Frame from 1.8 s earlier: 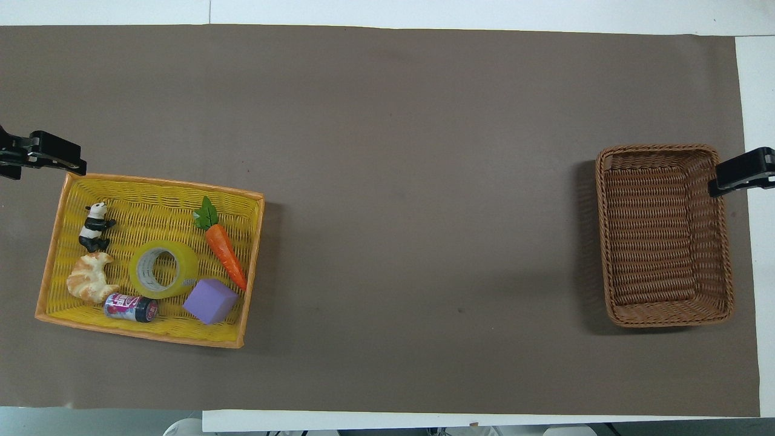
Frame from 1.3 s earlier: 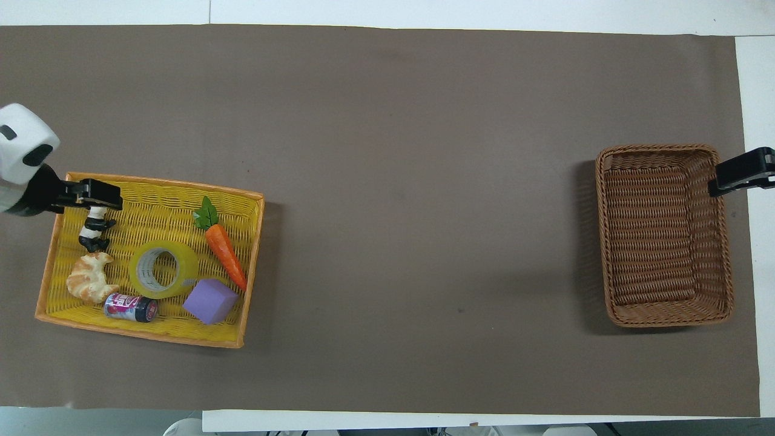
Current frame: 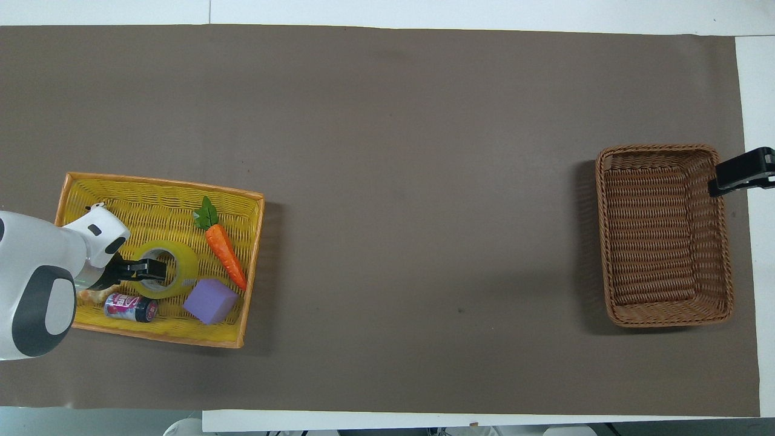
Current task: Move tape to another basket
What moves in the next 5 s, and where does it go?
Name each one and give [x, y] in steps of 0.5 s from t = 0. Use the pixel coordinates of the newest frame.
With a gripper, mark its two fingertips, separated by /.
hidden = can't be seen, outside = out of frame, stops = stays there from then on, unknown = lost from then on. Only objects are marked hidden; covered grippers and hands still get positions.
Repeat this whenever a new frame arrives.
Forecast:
yellow tape roll: [163, 269] [163, 269] [163, 269] [161, 276] [144, 221] [247, 197] [308, 201] [320, 206] stops
robot's left gripper: [159, 274]/[117, 278] [161, 278]/[125, 281] [162, 280]/[129, 283] [149, 279]/[138, 280] [117, 221]/[105, 223] [243, 203]/[232, 208] [301, 213]/[289, 218] [302, 214]/[290, 218] stops
robot's right gripper: outside/[717, 188] outside/[717, 188] outside/[717, 188] outside/[715, 188] [765, 186]/[700, 191] [672, 191]/[629, 192] [596, 196]/[574, 189] [464, 189]/[446, 183] [397, 192]/[368, 193] [379, 196]/[348, 195] [369, 205]/[337, 201]

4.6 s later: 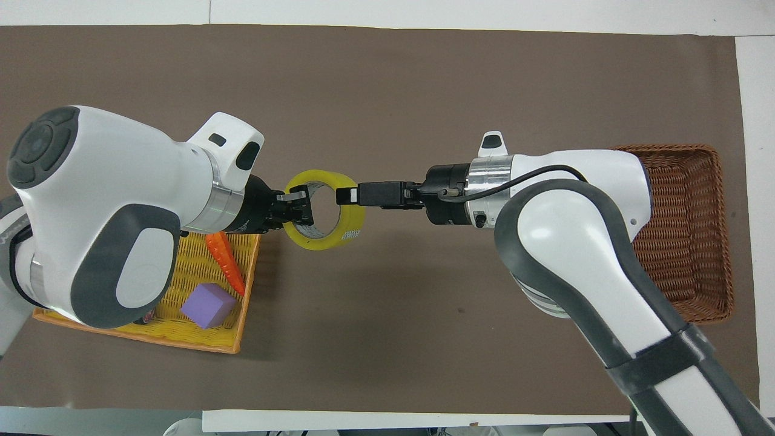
yellow tape roll: [325, 210] [323, 210] [321, 209] [318, 208] [327, 204] [393, 189] [545, 191] [644, 217] [665, 239] [657, 248] [650, 253]
robot's left gripper: [306, 217]/[295, 221] [306, 217]/[295, 221] [304, 216]/[293, 221] [300, 217]/[289, 221] [301, 210]/[259, 224] [157, 169]/[102, 190] [41, 176]/outside [40, 176]/outside [34, 172]/outside [42, 168]/outside [52, 171]/outside
robot's right gripper: [377, 197]/[346, 196] [368, 206]/[336, 202] [360, 208]/[334, 205] [354, 208]/[335, 206] [351, 211]/[332, 209] [416, 191]/[399, 188] [580, 182]/[570, 179] [691, 221]/[688, 221] [696, 232]/[692, 234] [685, 242]/[681, 245] [678, 246]/[673, 251]

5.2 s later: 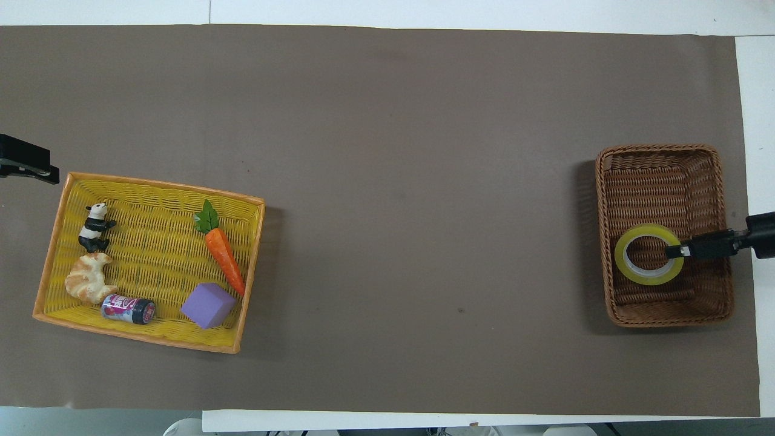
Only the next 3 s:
robot's left gripper: [50, 176]/outside [47, 176]/outside [57, 176]/outside [67, 175]/[1, 178] stops
robot's right gripper: [678, 246]/[673, 250] [693, 234]/[681, 246] [707, 201]/[683, 219] [720, 190]/[673, 207] outside/[729, 197] outside/[727, 183] outside/[727, 178]

